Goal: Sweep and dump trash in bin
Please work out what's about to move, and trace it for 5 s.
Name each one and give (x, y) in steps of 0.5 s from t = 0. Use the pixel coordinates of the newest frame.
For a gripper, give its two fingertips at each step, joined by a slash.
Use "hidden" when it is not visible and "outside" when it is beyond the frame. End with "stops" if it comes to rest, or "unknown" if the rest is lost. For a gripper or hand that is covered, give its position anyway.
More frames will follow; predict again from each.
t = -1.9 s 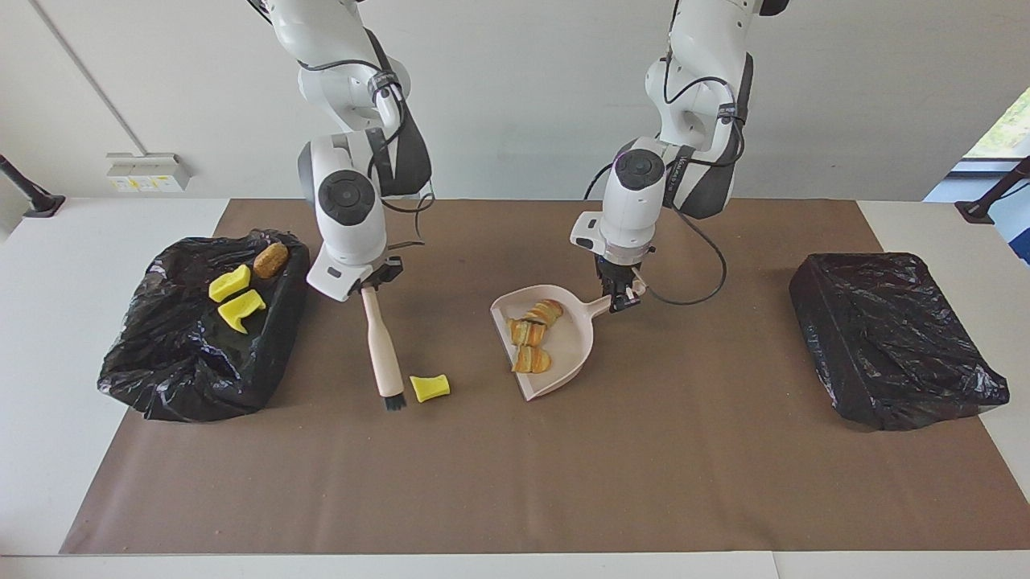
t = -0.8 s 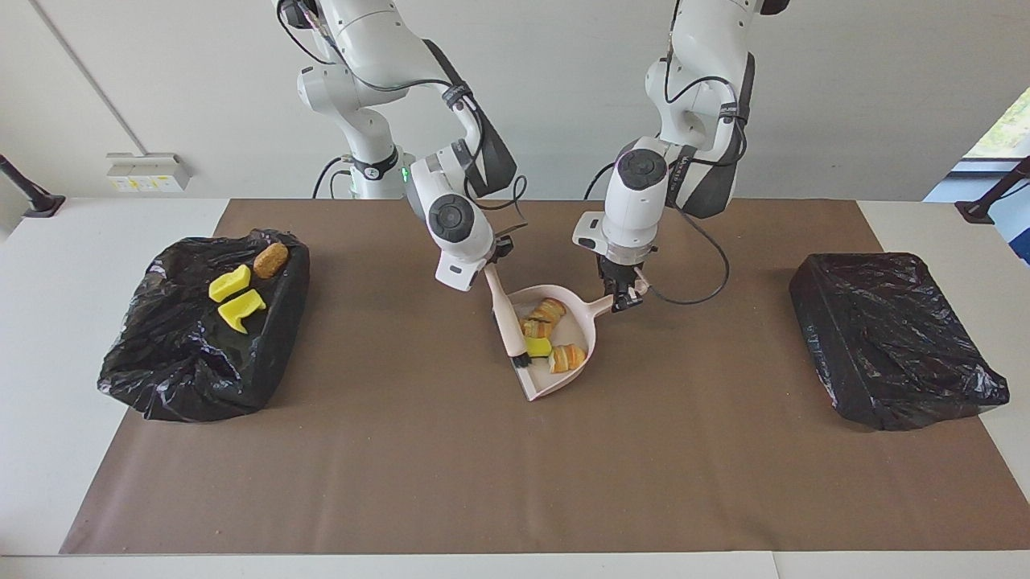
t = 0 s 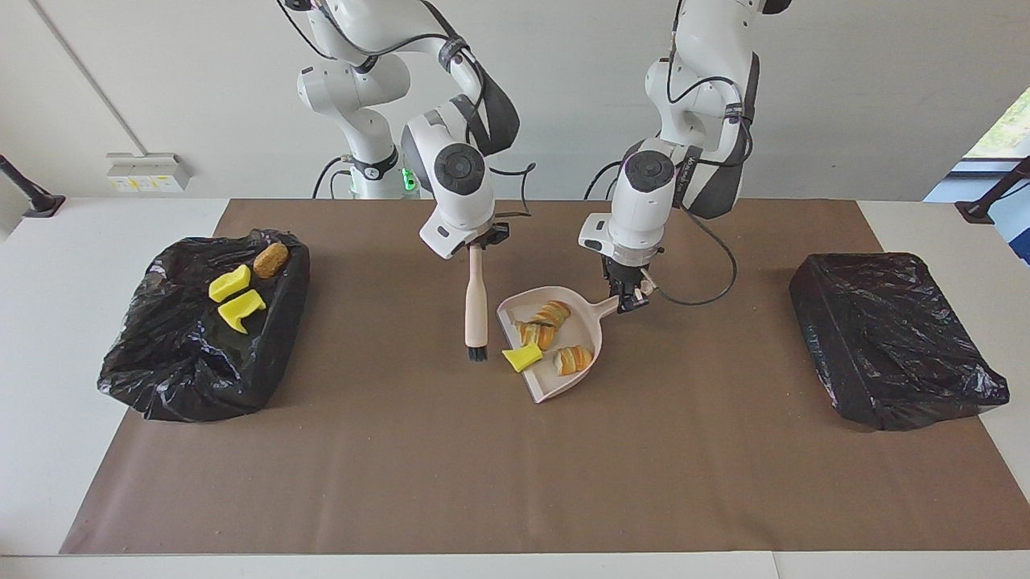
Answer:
beige hand brush: (476, 299) (473, 264) (459, 294) (516, 290) (512, 289) (492, 291) (504, 253) stops
pink dustpan: (555, 338) (560, 336) (563, 331) (565, 328) (565, 328) (570, 331) (638, 334) (793, 305) (910, 293) (947, 286) (977, 281)
yellow and green sponge piece: (523, 355) (525, 351) (523, 346) (544, 339) (544, 339) (544, 347) (612, 351) (772, 321) (889, 314) (879, 322) (873, 326)
small croissant: (552, 314) (558, 312) (560, 310) (562, 306) (562, 306) (566, 310) (632, 313) (773, 280) (878, 268) (909, 264) (921, 266)
small croissant: (538, 335) (542, 331) (542, 328) (546, 320) (546, 320) (547, 325) (614, 329) (766, 297) (880, 290) (897, 294) (906, 317)
small croissant: (573, 360) (576, 359) (575, 355) (573, 352) (573, 352) (579, 355) (652, 360) (816, 326) (941, 308) (965, 303) (957, 304)
robot's left gripper: (614, 300)/(621, 311) (622, 304)/(628, 315) (626, 305)/(630, 317) (625, 304)/(629, 317) (626, 305)/(630, 317) (634, 308)/(639, 320) (699, 309)/(706, 321) (865, 263)/(878, 275) (974, 231)/(993, 241) outside outside
robot's right gripper: (470, 247)/(482, 246) (464, 216)/(475, 216) (454, 269)/(465, 267) (497, 241)/(508, 239) (492, 242)/(503, 240) (479, 239)/(490, 239) (501, 207)/(512, 207) (494, 210)/(504, 211) (497, 210)/(507, 209) (493, 211)/(518, 210) (472, 238)/(514, 235)

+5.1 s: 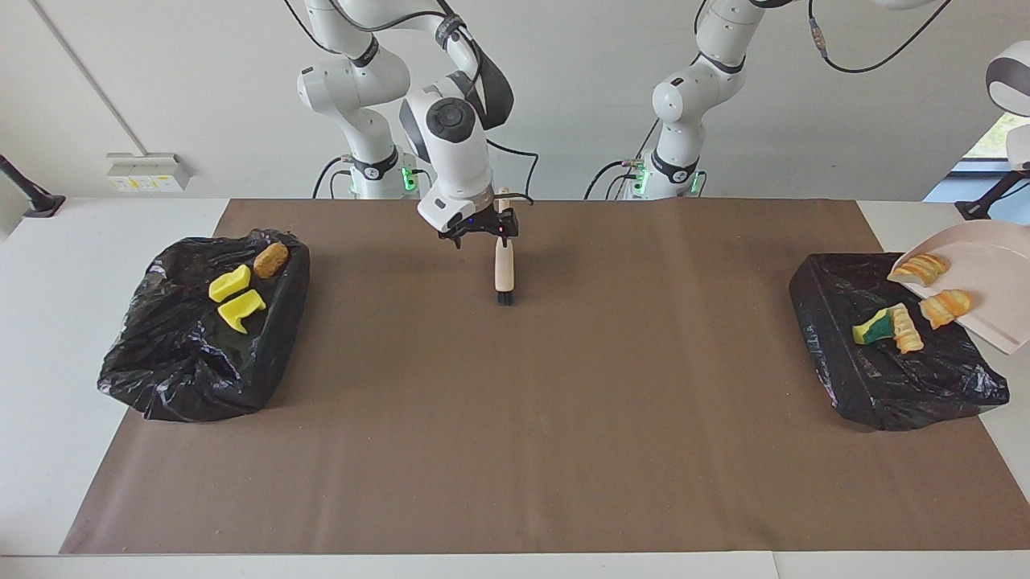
pink dustpan: (980, 281) (993, 277) (963, 286) (870, 324) (742, 354) (649, 381) (566, 393) (520, 394) (505, 403) stops
small croissant: (917, 269) (901, 291) stops
small croissant: (945, 306) (900, 307) (900, 307) hidden (900, 307) stops
robot's left gripper: outside outside (1028, 214)/outside (926, 249)/(945, 258) (771, 279)/(789, 286) (660, 305)/(676, 310) (568, 317)/(583, 319) (516, 320)/(531, 321) (501, 334)/(515, 334) (491, 333)/(525, 334) (513, 332)/(562, 336)
robot's right gripper: (462, 244)/(504, 243) (391, 247)/(440, 249) (321, 204)/(375, 210) (237, 164)/(289, 171) (223, 151)/(275, 158) (226, 151)/(279, 157) (226, 151)/(278, 157) (236, 152)/(289, 157) (229, 153)/(281, 158) (221, 152)/(273, 158) (216, 162)/(267, 171)

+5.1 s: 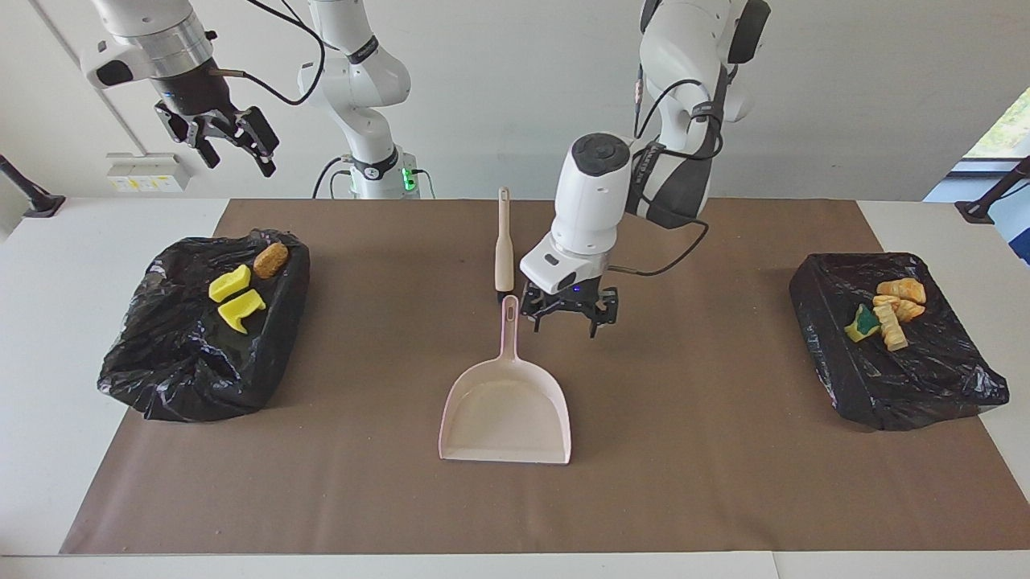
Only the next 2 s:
robot's left gripper: (537, 329)/(587, 334) (683, 274)/(741, 282) (804, 209)/(868, 219) (819, 183)/(883, 194) (820, 178)/(884, 186)

